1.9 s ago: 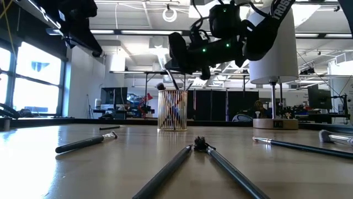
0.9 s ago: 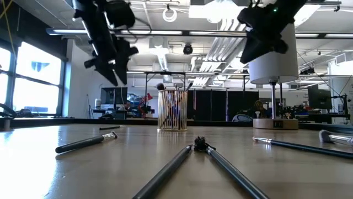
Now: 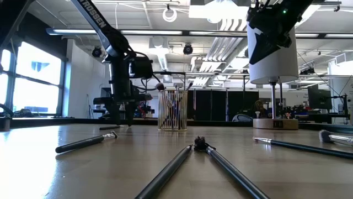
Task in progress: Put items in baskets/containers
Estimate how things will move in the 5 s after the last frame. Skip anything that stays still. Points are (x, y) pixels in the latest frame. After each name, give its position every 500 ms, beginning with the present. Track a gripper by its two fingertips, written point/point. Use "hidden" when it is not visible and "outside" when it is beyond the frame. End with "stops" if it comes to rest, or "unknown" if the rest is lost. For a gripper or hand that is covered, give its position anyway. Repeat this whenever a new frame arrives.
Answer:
thin black eye brush: (112, 128) (112, 128) (112, 128) (112, 128) (112, 128) (112, 128) (113, 120) (134, 92) (166, 63) (177, 66) (176, 81)
robot's left gripper: (119, 127)/(129, 126) (118, 128)/(128, 127) (117, 126)/(128, 126) (119, 124)/(130, 124) (120, 129)/(130, 129) (119, 130)/(122, 130) (124, 124)/(124, 124) (140, 90)/(140, 90) (181, 32)/(181, 32) (178, 43)/(178, 43) (180, 60)/(180, 60)

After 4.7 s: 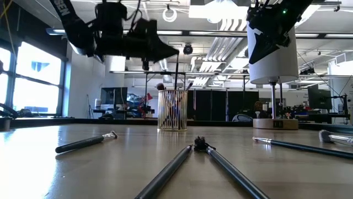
thin black eye brush: (176, 74) (176, 86) (175, 99) (174, 109) stops
fluffy powder brush: (346, 140) (346, 140) (346, 140) (346, 140) (346, 140) (346, 140) (346, 141) (346, 141) (298, 111) (218, 61) (181, 69)
robot's left gripper: (180, 52)/(180, 52) (181, 60)/(181, 60) (180, 49)/(182, 43) (147, 40)/(149, 34) (96, 52)/(96, 52) (75, 55)/(75, 55) (76, 56)/(76, 56) (76, 56)/(76, 56) (78, 56)/(78, 56) (101, 52)/(102, 48) (111, 65)/(117, 57)
robot's right gripper: (251, 63)/(251, 63) (251, 62)/(251, 62) (246, 59)/(246, 59) (244, 61)/(244, 61) (239, 71)/(239, 71) (306, 110)/(306, 110) (321, 118)/(327, 119) (316, 142)/(327, 142) (274, 114)/(275, 115) (206, 49)/(207, 49) (169, 37)/(169, 37)

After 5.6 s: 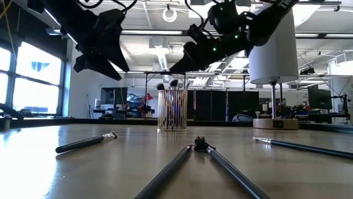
thick-handled black makeup brush: (87, 143) (87, 143) (87, 143) (87, 143) (87, 143) (91, 142) (122, 121) (158, 96) (194, 70) (190, 72) (177, 81)
robot's left gripper: (122, 78)/(129, 71) (124, 84)/(132, 76) (114, 94)/(130, 88) (106, 123)/(125, 119) (107, 138)/(126, 135) (114, 138)/(115, 138) (152, 93)/(152, 93) (173, 29)/(173, 29) (199, 46)/(199, 46) (187, 37)/(187, 37) (179, 49)/(179, 49)
robot's right gripper: (169, 69)/(171, 69) (208, 50)/(213, 55) (263, 67)/(267, 69) (298, 88)/(299, 91) (297, 72)/(297, 77) (295, 72)/(295, 77) (297, 75)/(297, 79) (295, 74)/(295, 78) (295, 74)/(295, 78) (286, 69)/(289, 74) (270, 54)/(274, 60)

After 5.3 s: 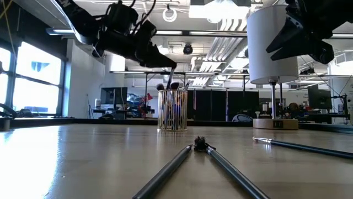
thick-handled black makeup brush: (168, 87) (170, 103) (170, 107) stops
long black brush with pale tip: (307, 148) (307, 148) (307, 148) (307, 148) (307, 148) (307, 148) (307, 148) (307, 148) (307, 148) (259, 106) (225, 73)
robot's left gripper: (177, 63)/(177, 63) (178, 68)/(178, 66) (189, 31)/(193, 27) (163, 39)/(165, 36) (103, 49)/(103, 49) (87, 40)/(87, 40) (79, 40)/(79, 40) (74, 39)/(74, 39) (73, 40)/(73, 40) (82, 36)/(82, 36) (94, 31)/(94, 31)
robot's right gripper: (268, 51)/(271, 57) (269, 52)/(272, 58) (270, 52)/(272, 58) (269, 49)/(270, 54) (225, 46)/(225, 46) (236, 87)/(238, 87) (246, 111)/(253, 110) (248, 127)/(256, 125) (250, 145)/(257, 144) (232, 99)/(232, 99) (228, 69)/(228, 69)

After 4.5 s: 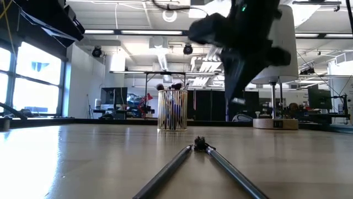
long black brush with pale tip: (259, 106) (225, 73) (188, 56) (180, 86) (178, 101) stops
black brush with splayed bristles: (232, 170) (232, 170) (232, 170) (232, 170) (232, 170) (232, 170) (232, 170) (232, 170) (232, 170) (254, 171) (255, 171)
black fine-tipped detail brush: (164, 174) (164, 174) (164, 174) (164, 174) (164, 174) (164, 174) (164, 174) (164, 174) (164, 174) (199, 173) (209, 173)
robot's left gripper: (82, 36)/(82, 36) (94, 31)/(94, 31) (120, 32)/(120, 32) (129, 38)/(129, 38) (128, 44)/(132, 34) (156, 24)/(167, 13) (191, 65)/(213, 54) (182, 115)/(213, 107) (180, 125)/(211, 120) (175, 146)/(208, 142) (176, 145)/(209, 141)
robot's right gripper: (232, 99)/(232, 99) (228, 69)/(228, 69) (189, 21)/(189, 21) (176, 69)/(176, 70) (200, 55)/(201, 60) (283, 85)/(284, 86) (338, 114)/(338, 114) (337, 112)/(337, 112) (335, 111)/(335, 111) stops

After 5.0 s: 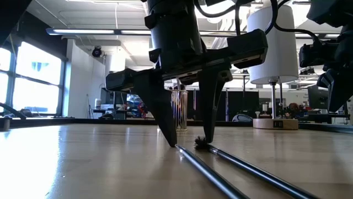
black brush with splayed bristles: (255, 171) (256, 171) (256, 171) (256, 171) (247, 168) (211, 140) (208, 46) (180, 41) (175, 65) (175, 83) (174, 98)
black fine-tipped detail brush: (209, 173) (210, 173) (211, 173) (211, 173) (181, 168) (75, 148) (98, 136) (100, 131) (95, 128) (88, 127) (82, 126)
robot's left gripper: (176, 145)/(209, 141) (183, 141)/(214, 137) (191, 142)/(227, 135) (193, 150)/(230, 142) (194, 151)/(218, 146) (218, 139)/(219, 139) (223, 55)/(223, 55) (186, 28)/(186, 28) (185, 44)/(185, 44) (181, 69)/(181, 68) (178, 71)/(181, 64)
robot's right gripper: (333, 110)/(333, 110) (330, 109)/(330, 109) (330, 109)/(330, 109) (331, 109)/(331, 109) (331, 109)/(331, 109) (331, 109)/(330, 109) (328, 108)/(328, 108) (285, 85)/(285, 85) (265, 72)/(266, 72) (264, 71)/(264, 71) (263, 70)/(263, 70)

